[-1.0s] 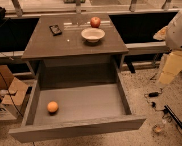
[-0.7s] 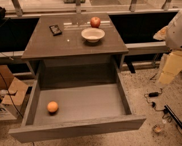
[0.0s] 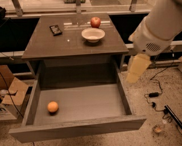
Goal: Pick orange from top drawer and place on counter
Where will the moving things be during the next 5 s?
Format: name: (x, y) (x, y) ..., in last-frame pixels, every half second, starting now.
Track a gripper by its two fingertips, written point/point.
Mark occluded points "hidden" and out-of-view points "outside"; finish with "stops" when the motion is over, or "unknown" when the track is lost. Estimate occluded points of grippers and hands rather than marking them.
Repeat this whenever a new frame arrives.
robot gripper: (129, 83)/(129, 39) (100, 88)/(104, 45) (92, 89)/(97, 46) (84, 92)/(87, 51) (73, 98)/(76, 60) (66, 102)/(70, 67) (64, 103)/(69, 69) (60, 110)/(66, 77) (55, 117)/(61, 87) (52, 119)/(60, 92) (50, 117)/(58, 94)

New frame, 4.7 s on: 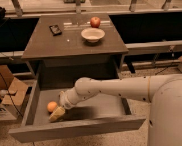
orange: (53, 107) (52, 105) (50, 102) (52, 97) (62, 78) (70, 62) (71, 59) (71, 46) (70, 34) (66, 32) (65, 35)
robot gripper: (51, 120)/(60, 94) (50, 115)/(57, 95) (49, 111)/(55, 95) (50, 104)/(55, 92) (61, 85)/(64, 73) (70, 69)/(73, 56) (71, 66)/(73, 53) (71, 53)/(74, 40) (69, 41)/(73, 28) (65, 39)/(69, 27) (64, 42)/(68, 31)

